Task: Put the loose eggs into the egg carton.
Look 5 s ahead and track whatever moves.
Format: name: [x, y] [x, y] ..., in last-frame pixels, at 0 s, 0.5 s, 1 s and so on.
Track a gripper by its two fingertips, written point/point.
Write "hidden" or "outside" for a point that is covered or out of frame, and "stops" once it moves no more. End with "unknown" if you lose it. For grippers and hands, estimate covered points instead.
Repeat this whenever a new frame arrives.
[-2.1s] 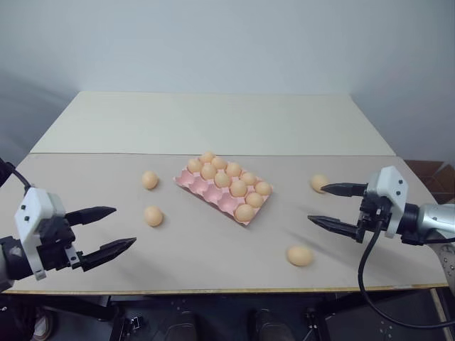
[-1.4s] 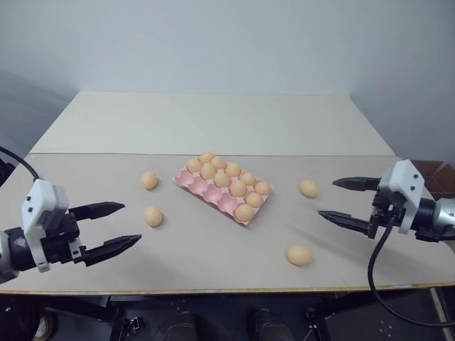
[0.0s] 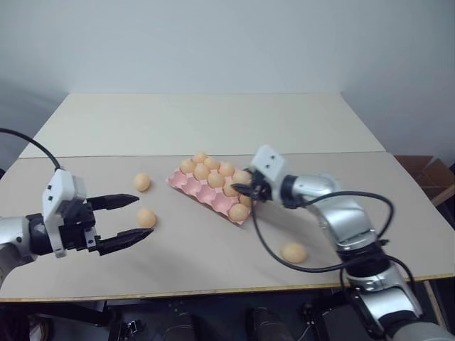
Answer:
brown egg: [242, 178] [228, 187] [226, 197] [224, 201] [224, 201] [224, 201] [220, 202] [220, 202] [220, 202] [220, 202] [224, 202]
brown egg: [294, 253] [295, 253] [296, 254] [296, 254] [296, 253] [285, 236] [228, 180] [202, 178] [204, 191] [204, 191] [208, 190]
left gripper: [139, 198]/[154, 229] [137, 199]/[151, 229] [133, 200]/[146, 229] [132, 202]/[145, 231] [135, 201]/[147, 231] [137, 203]/[149, 232] [134, 201]/[148, 230] [129, 202]/[146, 230] [125, 199]/[141, 227] [111, 207]/[129, 232] [121, 208]/[142, 228]
right gripper: [243, 170]/[230, 186] [264, 180]/[255, 204] [306, 193]/[300, 226] [320, 217]/[320, 256] [301, 230]/[300, 264] [281, 226]/[277, 245] [226, 171]/[220, 188] [211, 165]/[202, 182] [251, 150]/[240, 179] [300, 194]/[294, 225] [300, 197]/[294, 229]

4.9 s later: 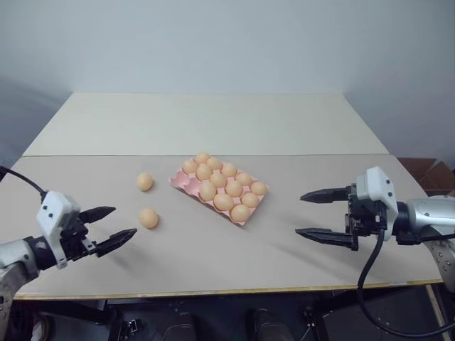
brown egg: [149, 218] [149, 217] [149, 207] [188, 176] [189, 180] [191, 185] [194, 184] stops
brown egg: [144, 182] [146, 181] [146, 181] [144, 181] [143, 182] [141, 183] [145, 182] [147, 180] [144, 181] [146, 180] [169, 164]
left gripper: [116, 208]/[137, 229] [142, 207]/[161, 223] [146, 199]/[165, 210] [186, 168]/[203, 182] [160, 170]/[177, 187] [127, 171]/[144, 193] [100, 205]/[122, 228] [109, 173]/[137, 183] [135, 174]/[159, 177] [139, 178]/[158, 180] [163, 160]/[183, 164]
right gripper: [300, 198]/[295, 230] [298, 190]/[291, 223] [300, 188]/[291, 222] [298, 185]/[287, 218] [293, 183]/[282, 217] [288, 180]/[278, 215] [296, 183]/[289, 215] stops

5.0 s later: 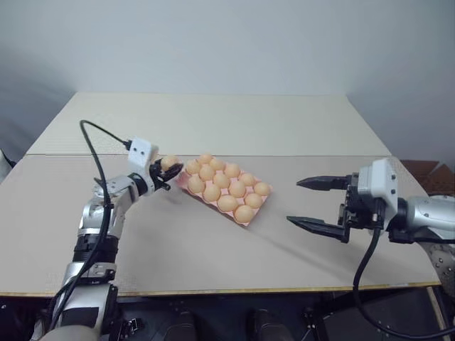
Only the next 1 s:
brown egg: [169, 164] [181, 177] [176, 178]
left gripper: [163, 160]/[183, 164] [178, 160]/[198, 175] [119, 174]/[138, 198]

